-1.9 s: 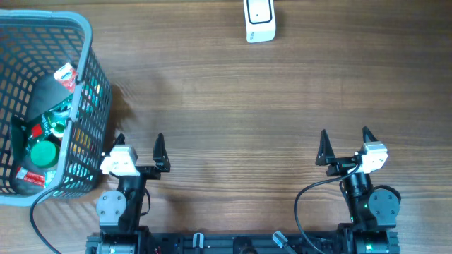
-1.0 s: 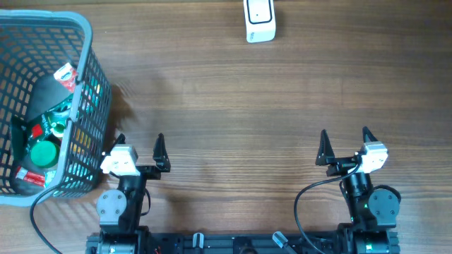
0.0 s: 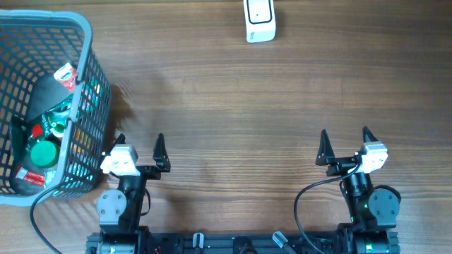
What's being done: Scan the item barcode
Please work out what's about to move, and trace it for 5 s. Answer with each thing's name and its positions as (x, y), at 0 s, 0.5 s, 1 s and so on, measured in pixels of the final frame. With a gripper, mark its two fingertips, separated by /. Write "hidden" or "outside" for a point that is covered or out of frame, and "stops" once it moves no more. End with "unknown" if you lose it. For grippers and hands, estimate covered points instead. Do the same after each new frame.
robot's left gripper: (124, 135)/(160, 135) (124, 135)/(160, 135) (146, 132)/(177, 140) (134, 120)/(170, 135) (82, 57)/(130, 57) (10, 56)/(57, 25) outside (5, 123)/(19, 79) (32, 140)/(38, 96) (60, 150)/(53, 112) (74, 147)/(70, 120)

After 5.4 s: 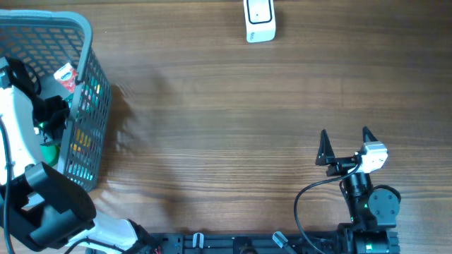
red and yellow sauce bottle with green cap: (73, 136) (57, 115) (60, 90) (103, 74) (146, 67) (190, 92) (226, 113) (230, 111) (236, 112) (239, 112) (239, 112)
robot's left gripper: (75, 141)/(72, 126) (62, 127)/(60, 111) (18, 95)/(11, 73) (40, 67)/(36, 42) (138, 83)/(148, 64) (193, 97)/(206, 84) (219, 114)/(234, 104) (224, 112)/(239, 104) (231, 115)/(251, 105) (223, 115)/(255, 99) (151, 79)/(180, 45)

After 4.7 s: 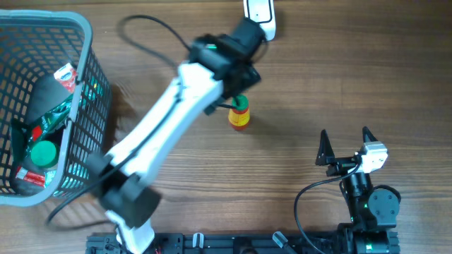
green 3M gloves packet: (54, 119) (54, 119) (54, 119) (54, 119) (54, 119) (54, 119) (54, 119) (51, 114) (35, 90) (27, 82) (88, 44)
robot's left gripper: (208, 100)/(240, 78) (100, 78)/(121, 36) (28, 129)/(20, 79) (41, 132)/(26, 95) (63, 134)/(52, 102) (73, 134)/(60, 104) (73, 128)/(69, 118) (69, 123)/(69, 122) (35, 105)/(35, 105) (22, 104)/(22, 103) (103, 55)/(104, 55)

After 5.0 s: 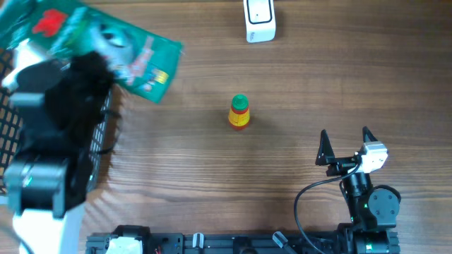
green 3M gloves packet: (88, 44) (174, 71) (194, 92) (210, 102) (213, 109) (207, 111) stops
robot's left gripper: (103, 55)/(104, 55) (173, 78)/(173, 78) (182, 94)/(182, 94) (209, 100)/(214, 100) (207, 102)/(228, 102) (183, 81)/(217, 77) (101, 46)/(141, 27) (29, 103)/(43, 60) (21, 134)/(52, 103) outside/(33, 129) (20, 160)/(55, 138)

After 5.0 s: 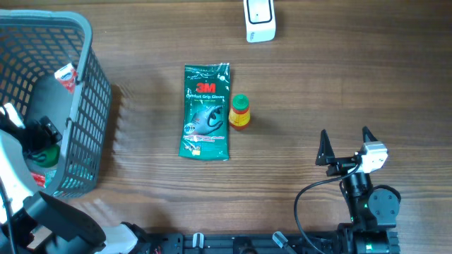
small jar with green lid: (46, 155) (46, 155) (46, 155) (46, 155) (41, 145) (41, 104) (63, 38) (161, 29) (253, 47) (285, 84) (298, 117)
robot's left gripper: (20, 160)/(55, 138) (34, 165)/(68, 145) (41, 165)/(73, 146) (47, 159)/(67, 147) (38, 154)/(59, 141) (8, 111)/(36, 97) (30, 32)/(70, 30) (151, 24)/(184, 38) (250, 38)/(273, 57) (281, 75)/(298, 93) (281, 98)/(297, 115)

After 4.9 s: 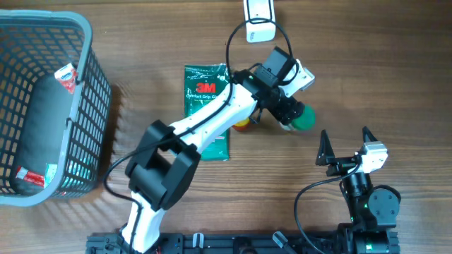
robot's left gripper: (284, 96)/(300, 114) (280, 94)/(298, 113) (290, 62)/(315, 89) (241, 41)/(275, 70) (174, 53)/(215, 79) (42, 67)/(91, 50) outside/(17, 61) (5, 91)/(38, 65) (34, 89)/(65, 70) (49, 94)/(78, 77) (60, 91)/(89, 77)

